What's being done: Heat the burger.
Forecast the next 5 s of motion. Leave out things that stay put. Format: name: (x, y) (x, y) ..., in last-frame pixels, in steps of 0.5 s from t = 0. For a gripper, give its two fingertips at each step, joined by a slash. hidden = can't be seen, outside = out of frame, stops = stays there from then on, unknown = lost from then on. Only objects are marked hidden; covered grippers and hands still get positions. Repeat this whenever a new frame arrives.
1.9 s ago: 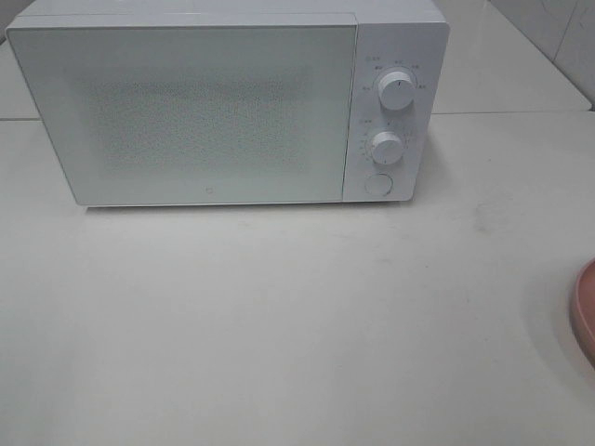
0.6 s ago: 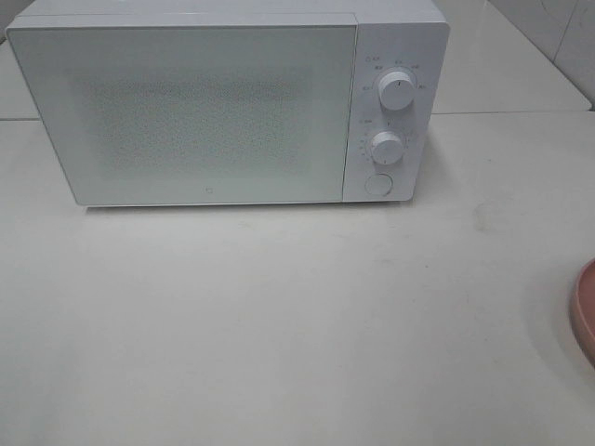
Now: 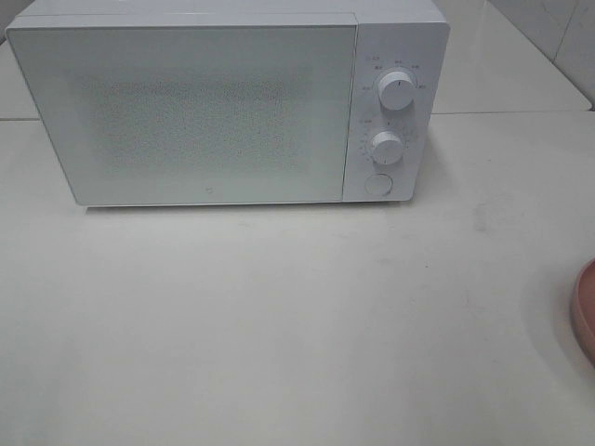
black robot gripper: outside outside (561, 100)/(568, 100) (502, 146)/(509, 146) (449, 183)/(456, 183) (420, 196)/(428, 196) (396, 190)/(403, 190) (404, 187)/(410, 190) (424, 187)/(426, 193) (416, 221)/(416, 228) (406, 219)/(407, 225)

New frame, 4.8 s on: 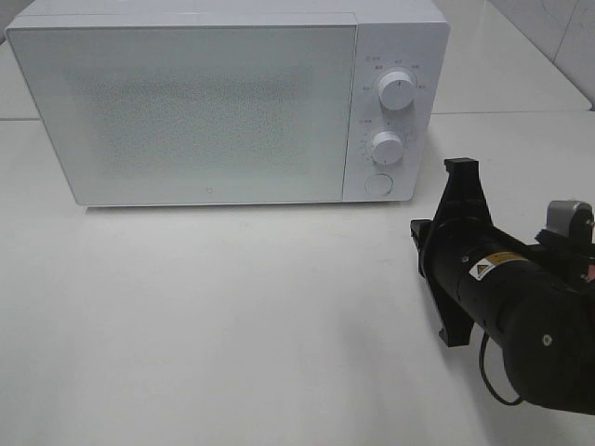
white microwave door: (193, 114) (193, 114) (193, 114) (193, 114) (189, 123) (182, 138) (176, 153) (139, 185) (112, 204) stops
black robot gripper: (414, 224)/(415, 230) (394, 211)/(395, 217) (387, 188)/(388, 194) (381, 183)/(382, 189) (379, 181)/(380, 186) (377, 180)/(378, 186) (376, 180)/(377, 185) (376, 179)/(377, 185) (375, 177)/(376, 182) (376, 173)/(377, 178) (382, 186)/(384, 192)

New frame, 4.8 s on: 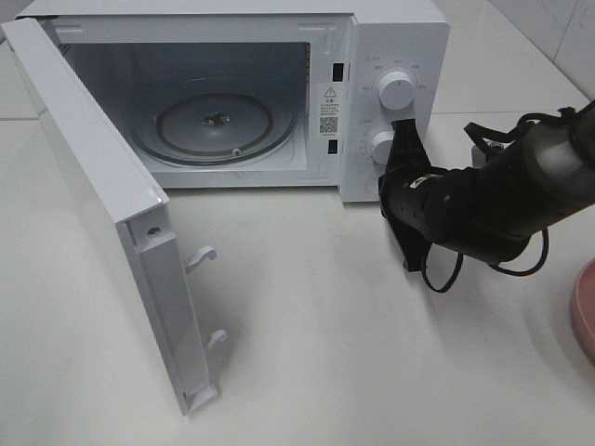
black robot gripper: (382, 179)/(383, 185) (382, 196)/(385, 203) (398, 236)/(404, 238) (429, 277)/(440, 273) (506, 311)/(527, 300) (521, 317)/(557, 301) (536, 323)/(587, 302) (545, 336)/(593, 313) (549, 346)/(593, 321) (568, 343)/(587, 330) (581, 345)/(591, 335)

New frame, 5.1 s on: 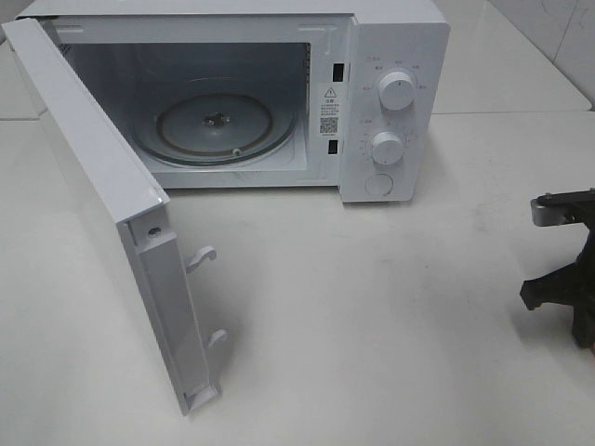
pink plate: (593, 314) hidden hidden hidden (593, 293) (593, 285) (593, 268) (593, 253) (562, 242) (514, 242) (474, 242)
burger: hidden hidden hidden hidden hidden hidden hidden (593, 206) (562, 195) (501, 193) (450, 192)
black robot gripper: (583, 346)/(593, 335) (593, 339)/(593, 330) (593, 328)/(593, 319) (593, 334)/(593, 324) (572, 333)/(581, 321) (591, 333)/(593, 321) (593, 321)/(593, 308) (593, 303)/(593, 289) (593, 288)/(593, 274) (556, 287)/(558, 273) (525, 283)/(528, 269)

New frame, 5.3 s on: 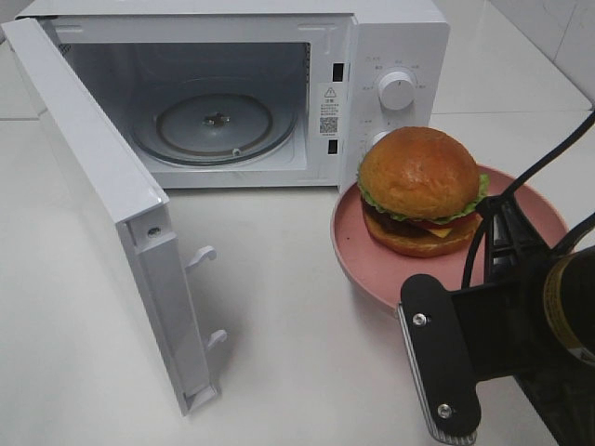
pink plate: (451, 242) (430, 235) (412, 225) (401, 229) (379, 225) (365, 223) (339, 218) (314, 205) (270, 188) (244, 171) (226, 162)
burger: (420, 191) (398, 185) (377, 178) (365, 186) (345, 180) (334, 177) (309, 177) (287, 167) (248, 154) (224, 140) (208, 132)
black robot gripper: (507, 281)/(509, 267) (491, 270)/(494, 256) (478, 256)/(482, 243) (477, 256)/(480, 243) (464, 248)/(467, 235) (457, 243)/(462, 230) (423, 237)/(428, 225) (387, 223)/(391, 211) (332, 202)/(337, 191) (297, 182)/(302, 172) (273, 170)/(278, 160)

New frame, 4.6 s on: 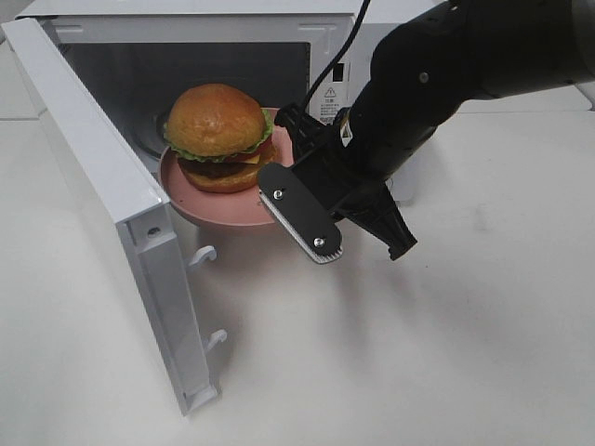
pink plate: (239, 168) (223, 161) (224, 149) (225, 138) (226, 127) (228, 123) stops
burger: (219, 138) (205, 131) (206, 116) (207, 101) (209, 89) (213, 88) stops
black robot gripper: (291, 178)/(296, 168) (269, 168)/(273, 158) (260, 160)/(264, 150) (251, 151)/(255, 141) (244, 143)/(246, 134) (240, 140)/(242, 131) (236, 138)/(238, 127) (242, 159)/(245, 122) (257, 186)/(261, 122) (279, 200)/(284, 129) (314, 217)/(319, 141)

